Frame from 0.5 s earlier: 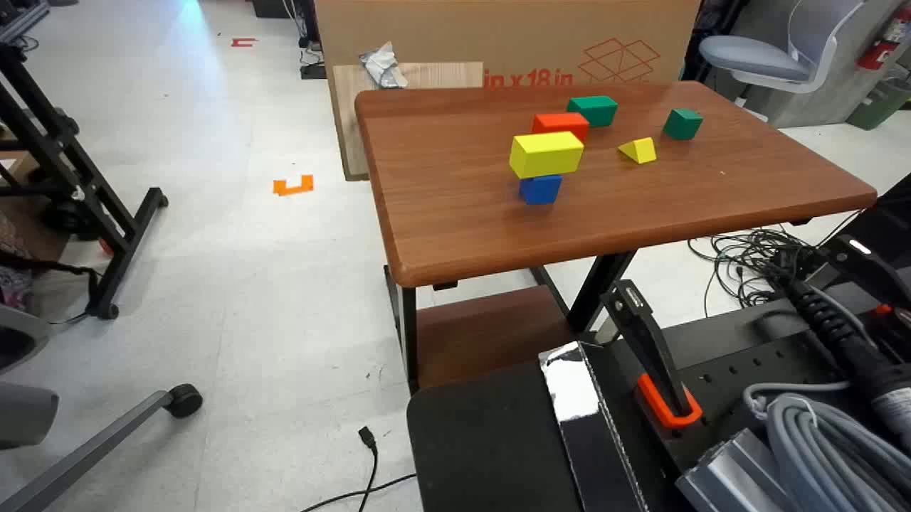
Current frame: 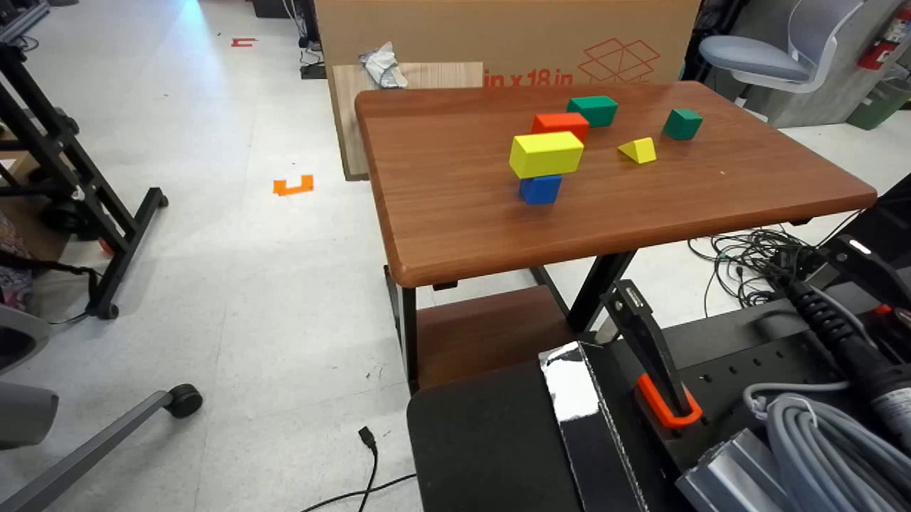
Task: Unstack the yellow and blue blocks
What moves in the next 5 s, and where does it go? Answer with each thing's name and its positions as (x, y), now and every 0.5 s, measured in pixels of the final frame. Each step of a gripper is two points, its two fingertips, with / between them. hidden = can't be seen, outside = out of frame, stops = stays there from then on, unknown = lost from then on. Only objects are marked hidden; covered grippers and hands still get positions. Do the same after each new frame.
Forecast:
yellow rectangular block: (545, 155) (545, 155) (545, 155) (545, 155) (545, 155) (545, 155) (545, 155) (545, 155) (545, 155) (546, 154) (551, 136)
gripper: outside outside outside outside (692, 57)/(588, 62) (668, 116)/(574, 124) (648, 127)/(561, 137) (621, 141)/(539, 151) (600, 142)/(520, 152) (576, 146)/(500, 159) (569, 135)/(516, 146)

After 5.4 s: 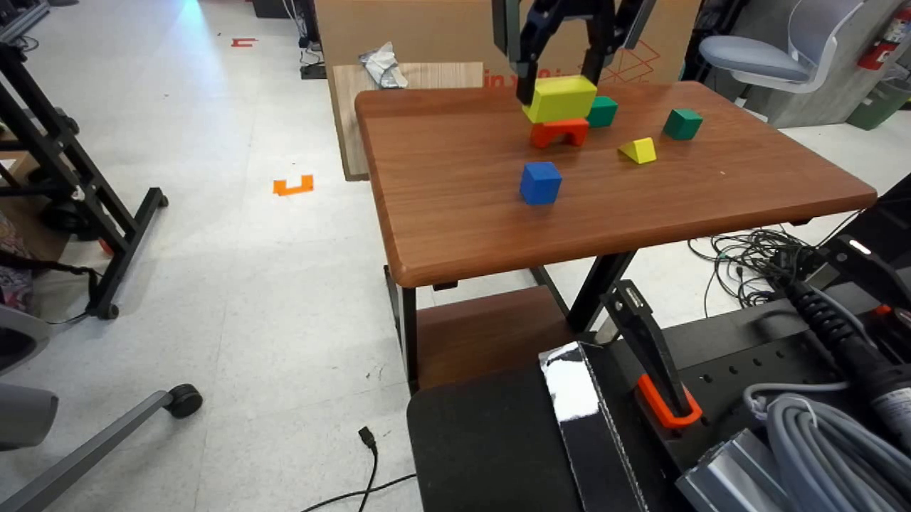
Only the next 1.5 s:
yellow rectangular block: (559, 100) (524, 110) (490, 120) (474, 123)
gripper: (582, 93)/(527, 101) (561, 91)/(509, 97) (510, 118)/(462, 126) (490, 119)/(441, 129)

